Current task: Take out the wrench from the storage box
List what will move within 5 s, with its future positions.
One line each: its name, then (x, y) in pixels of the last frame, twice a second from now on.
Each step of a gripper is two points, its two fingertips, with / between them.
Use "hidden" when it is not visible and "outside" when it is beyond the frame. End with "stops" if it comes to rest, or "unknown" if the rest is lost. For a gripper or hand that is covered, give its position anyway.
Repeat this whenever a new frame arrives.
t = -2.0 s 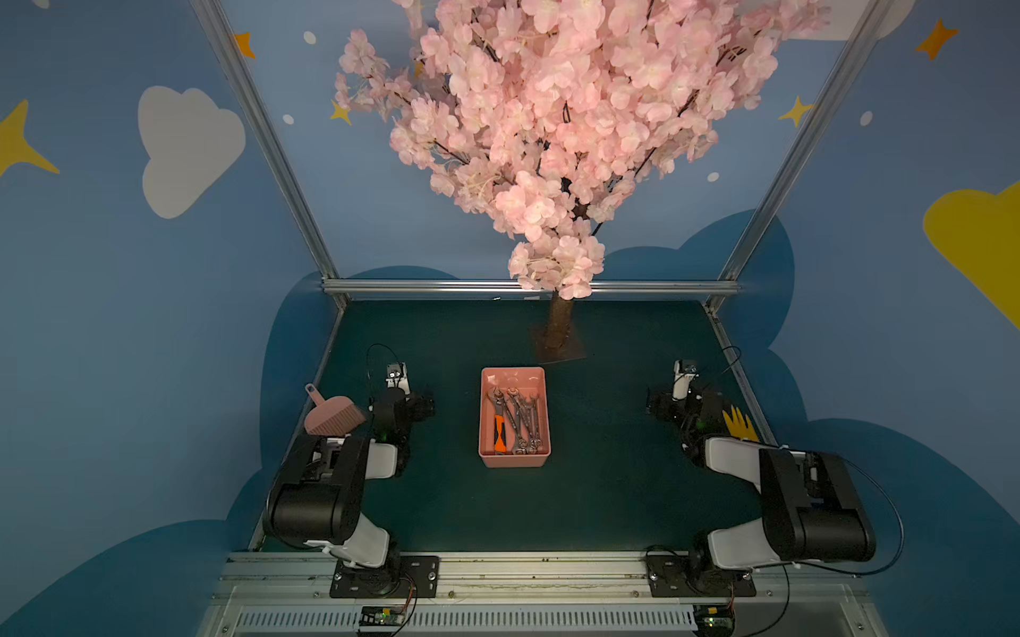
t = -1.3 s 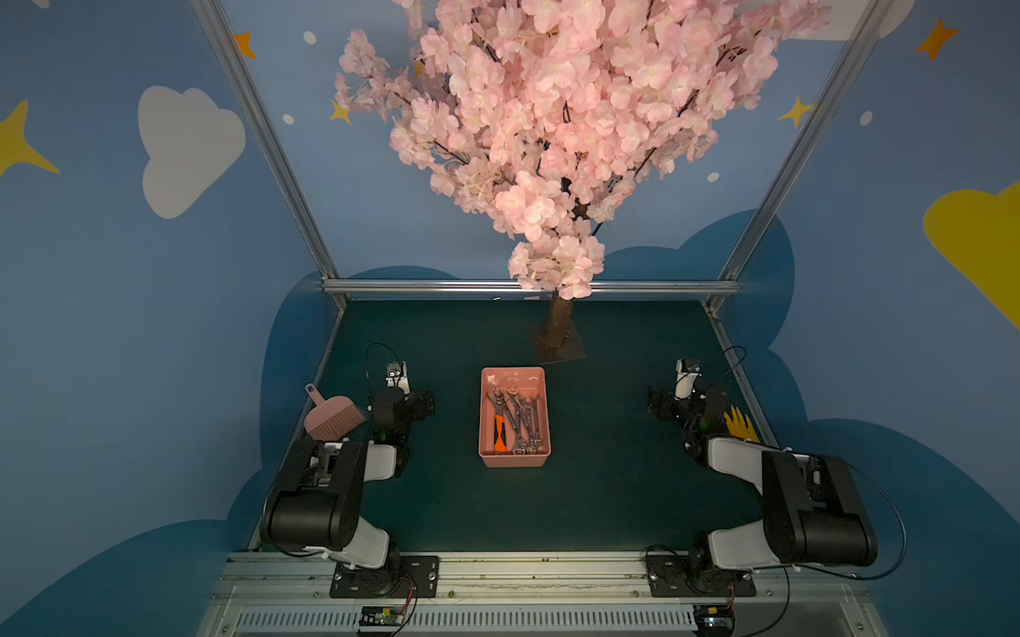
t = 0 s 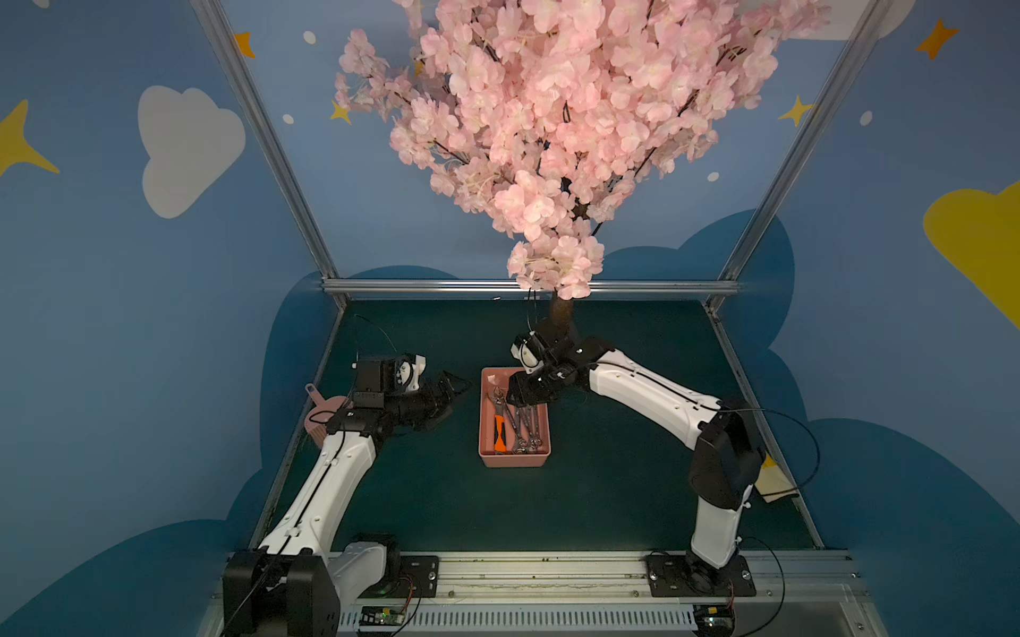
robot's right gripper: (508, 401)/(526, 398) (505, 414)/(518, 410) (502, 416)/(514, 412) (501, 417)/(509, 413) (502, 416)/(508, 413) (508, 412)/(510, 411) (501, 418)/(512, 412) (502, 414)/(511, 409) (507, 412)/(515, 408) (508, 411)/(511, 409) (510, 399)/(513, 397)

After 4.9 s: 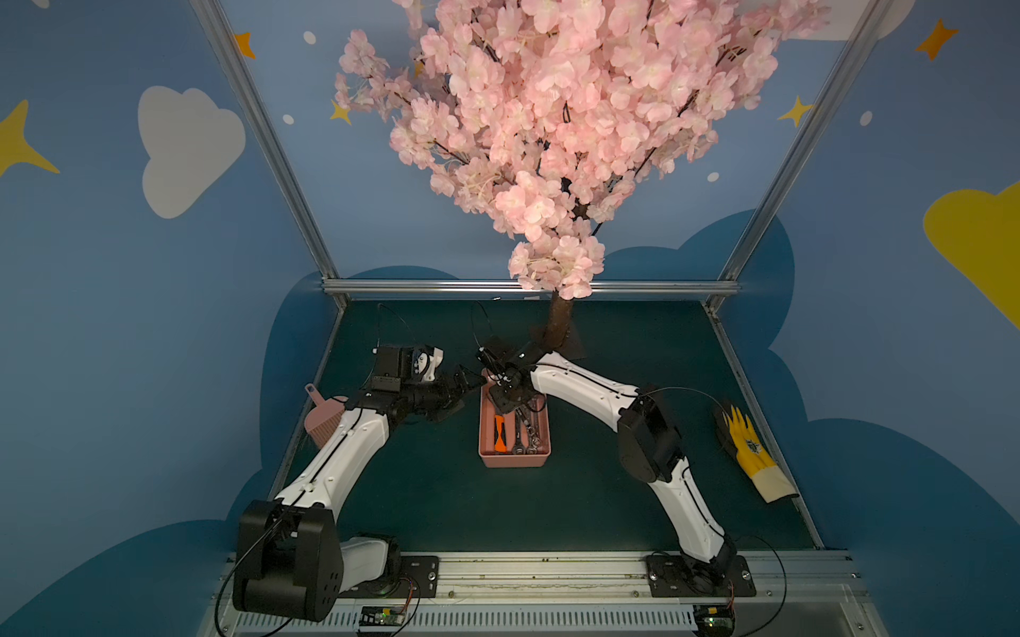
silver combination wrench: (518, 409) (562, 392) (585, 403) (577, 411) stops
robot's left gripper: (464, 402)/(485, 381) (477, 405)/(500, 385) (504, 401)/(529, 384) (504, 399)/(529, 381) (497, 398)/(522, 380) (480, 398)/(504, 379) (473, 406)/(495, 386) stops
robot's right gripper: (509, 402)/(513, 400) (544, 379)/(548, 378) (585, 396)/(589, 396) (573, 408)/(577, 407) (568, 401)/(582, 400) (515, 396)/(527, 394) (515, 414)/(526, 410) (517, 417)/(526, 413) (519, 415)/(525, 412) (520, 414)/(524, 412) (518, 398)/(522, 396)

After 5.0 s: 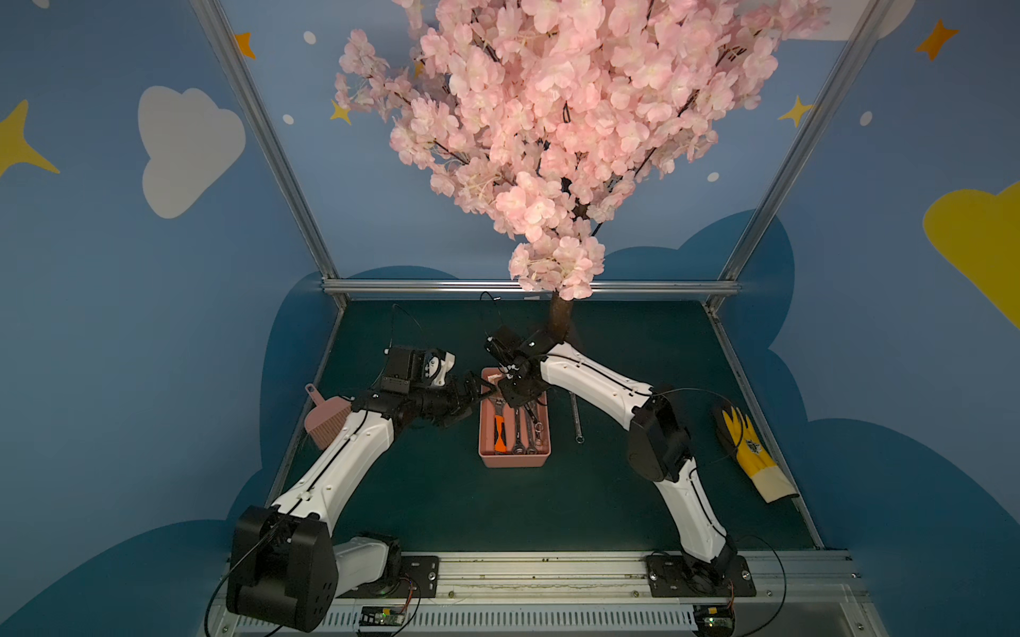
silver combination wrench: (528, 404) (550, 400) (569, 406) (588, 412) stops
robot's left gripper: (472, 410)/(495, 390) (496, 401)/(520, 384) (506, 399)/(531, 383) (503, 398)/(528, 381) (498, 397)/(523, 380) (477, 390)/(501, 372) (468, 403)/(491, 384) stops
robot's right gripper: (518, 400)/(522, 398) (555, 391)/(560, 390) (590, 401)/(594, 401) (584, 409)/(588, 409) (582, 408)/(593, 407) (524, 384)/(538, 382) (514, 416)/(524, 415) stops

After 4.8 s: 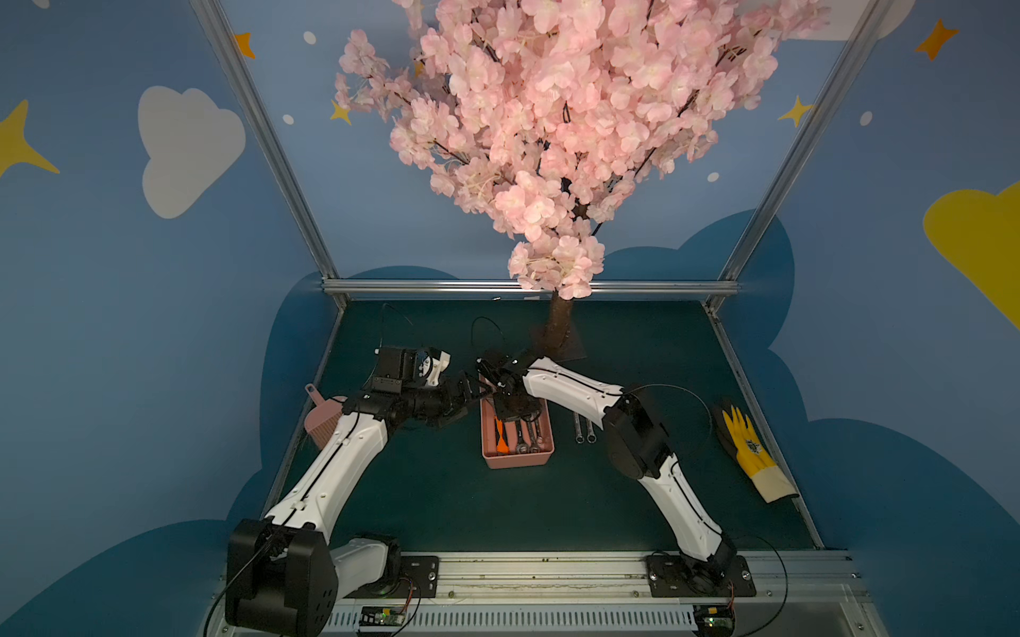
large silver open-end wrench: (520, 424) (519, 424) (518, 424) (518, 424) (517, 424) (516, 424) (516, 419) (516, 411) (524, 400) (574, 403) (595, 410)
robot's left gripper: (468, 409)/(491, 390) (469, 411)/(492, 392) (469, 411)/(492, 392) (469, 411)/(492, 392) (469, 411)/(492, 393) (470, 412)/(493, 394) (470, 412)/(493, 394) (470, 412)/(493, 394) (476, 413)/(499, 396) (508, 405)/(534, 390) (526, 405)/(554, 391)
robot's right gripper: (513, 417)/(517, 417) (515, 408)/(515, 408) (510, 416)/(521, 414) (513, 423)/(525, 422) (513, 420)/(519, 420) (514, 419)/(518, 419) (514, 419)/(519, 418) (513, 403)/(517, 403) (520, 390)/(525, 390) (570, 394)/(575, 394) (602, 404)/(606, 404)

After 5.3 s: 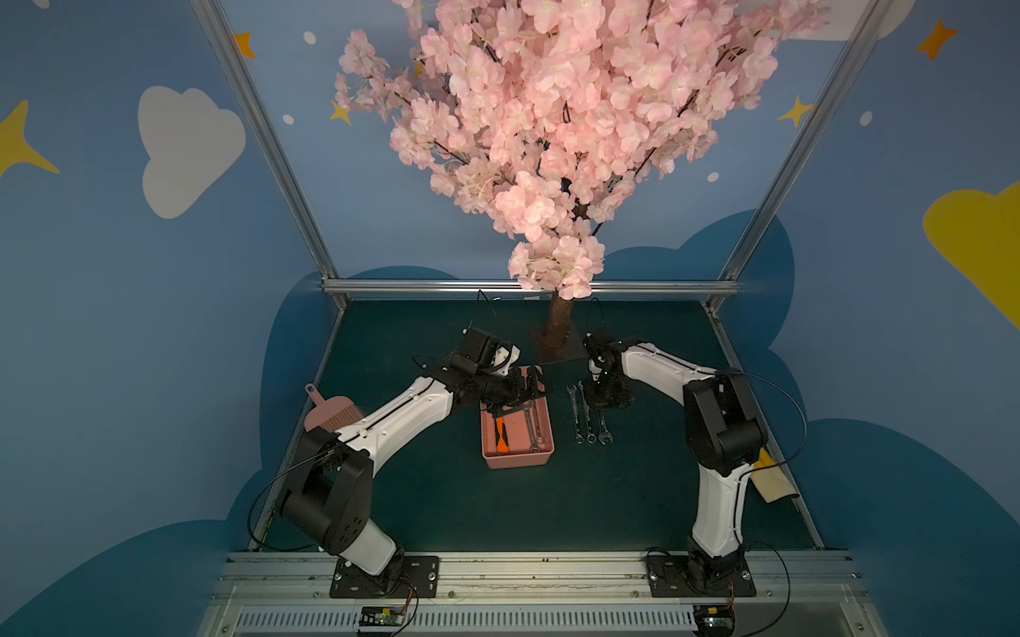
small silver open-end wrench: (529, 424) (529, 424) (529, 424) (529, 424) (529, 424) (529, 424) (529, 424) (528, 421) (526, 410) (547, 407) (600, 412)
robot's left gripper: (525, 406)/(553, 391) (524, 406)/(553, 392) (522, 408)/(551, 393) (495, 397)/(522, 380) (469, 410)/(495, 391) (468, 411)/(492, 392) (469, 412)/(493, 393) (469, 412)/(493, 393) (469, 412)/(493, 393) (484, 410)/(509, 393) (525, 407)/(553, 394)
robot's right gripper: (595, 408)/(600, 408) (598, 409)/(603, 410) (595, 407)/(605, 407) (553, 384)/(566, 383) (520, 419)/(532, 417) (522, 425)/(533, 422) (522, 421)/(530, 420) (522, 419)/(526, 418) (520, 413)/(524, 411) (527, 389)/(532, 388) (597, 397)/(602, 396)

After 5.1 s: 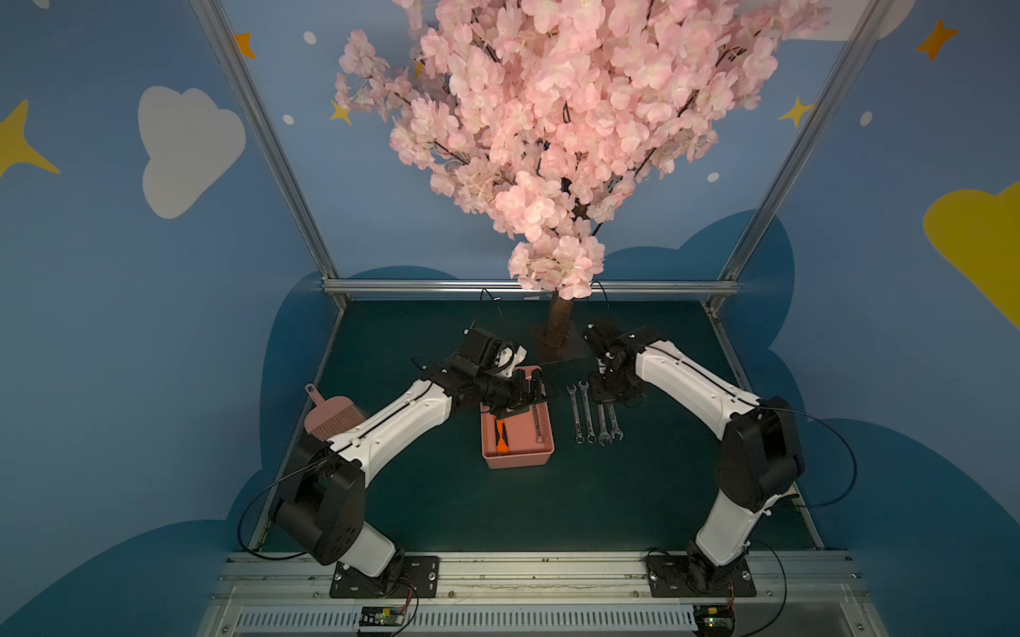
robot's left gripper: (530, 407)/(558, 394) (537, 406)/(566, 393) (537, 406)/(566, 394) (516, 401)/(544, 387) (488, 415)/(515, 398) (474, 418)/(499, 400) stops
robot's right gripper: (606, 400)/(610, 399) (613, 405)/(617, 405) (611, 406)/(621, 406) (575, 382)/(590, 380) (523, 400)/(537, 399) (521, 415)/(535, 413) (524, 416)/(537, 413) (527, 419)/(541, 417) (519, 419)/(532, 417) (521, 405)/(534, 403) (520, 407)/(530, 406)

